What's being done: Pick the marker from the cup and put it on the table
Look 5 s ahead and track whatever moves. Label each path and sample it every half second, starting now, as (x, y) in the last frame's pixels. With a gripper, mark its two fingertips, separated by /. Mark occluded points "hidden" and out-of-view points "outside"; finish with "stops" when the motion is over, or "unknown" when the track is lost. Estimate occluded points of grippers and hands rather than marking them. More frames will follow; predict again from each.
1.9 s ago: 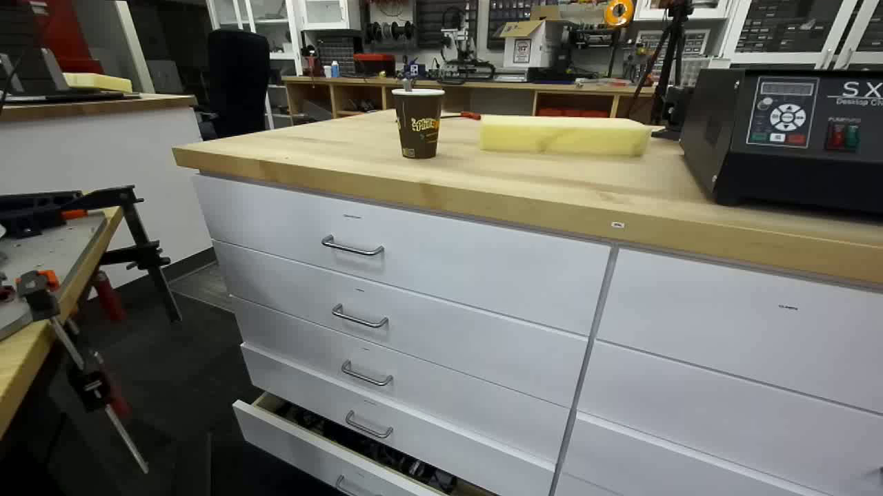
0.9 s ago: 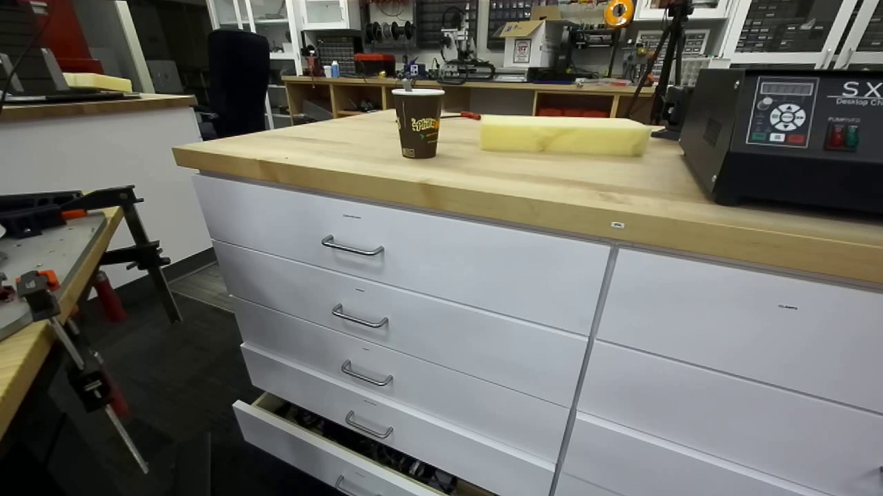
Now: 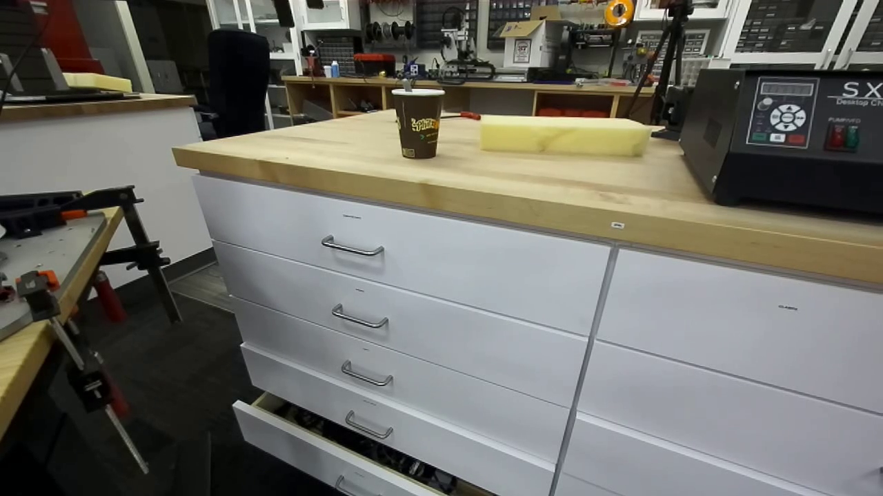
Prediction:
gripper: (318, 10)/(291, 27) (371, 53)/(347, 56) (401, 54)/(377, 57) (407, 54)/(385, 57) (398, 78)/(382, 76) (397, 83)/(384, 82) (402, 79)/(382, 78) (400, 90)/(385, 89) (409, 80)/(386, 82) (413, 90)/(396, 90) (418, 99)/(411, 99)

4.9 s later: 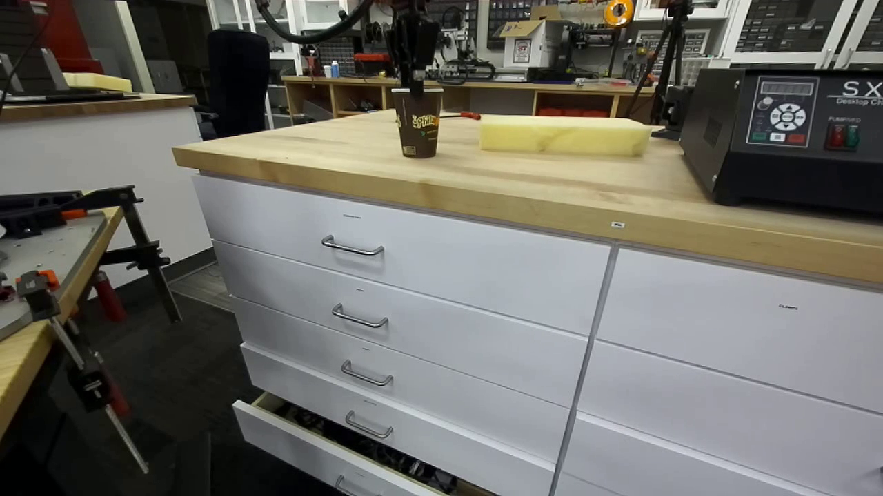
gripper: (418, 98)/(409, 98) (426, 98)/(419, 98) (429, 95)/(425, 95) (438, 89)/(419, 91) (441, 84)/(421, 87) (434, 89)/(428, 90) (433, 87)/(432, 87) (436, 81)/(434, 81) (444, 78)/(427, 82) (451, 76)/(421, 82) (446, 89)/(427, 92)

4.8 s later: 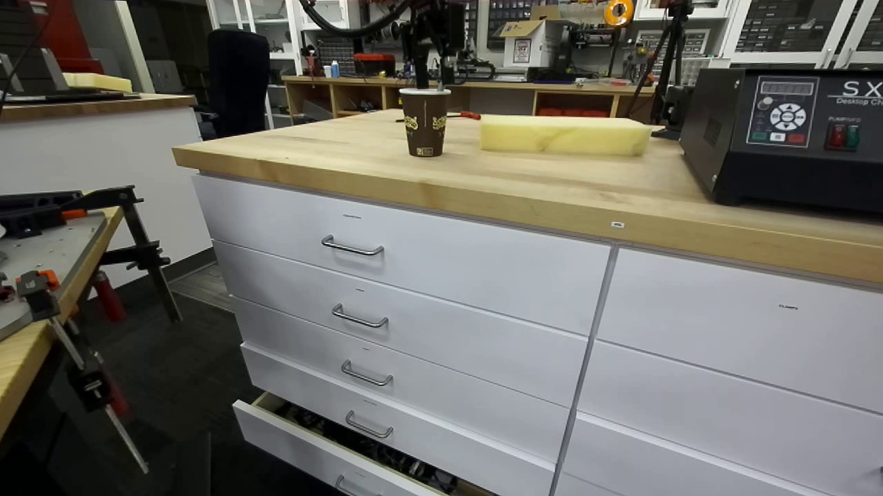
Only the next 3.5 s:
gray marker with black cap: (429, 113) (434, 113) (439, 113) (445, 107) (450, 90) (416, 79) (374, 75) (363, 97)
brown paper cup: (425, 121) (433, 123) (441, 125) (447, 127) stops
gripper: (448, 85)/(424, 90) (442, 91)/(432, 93) (444, 85)/(440, 86) (446, 81)/(442, 82) (454, 56)/(449, 58) (433, 23)/(429, 24) (373, 45)/(370, 45) (348, 52)/(344, 50)

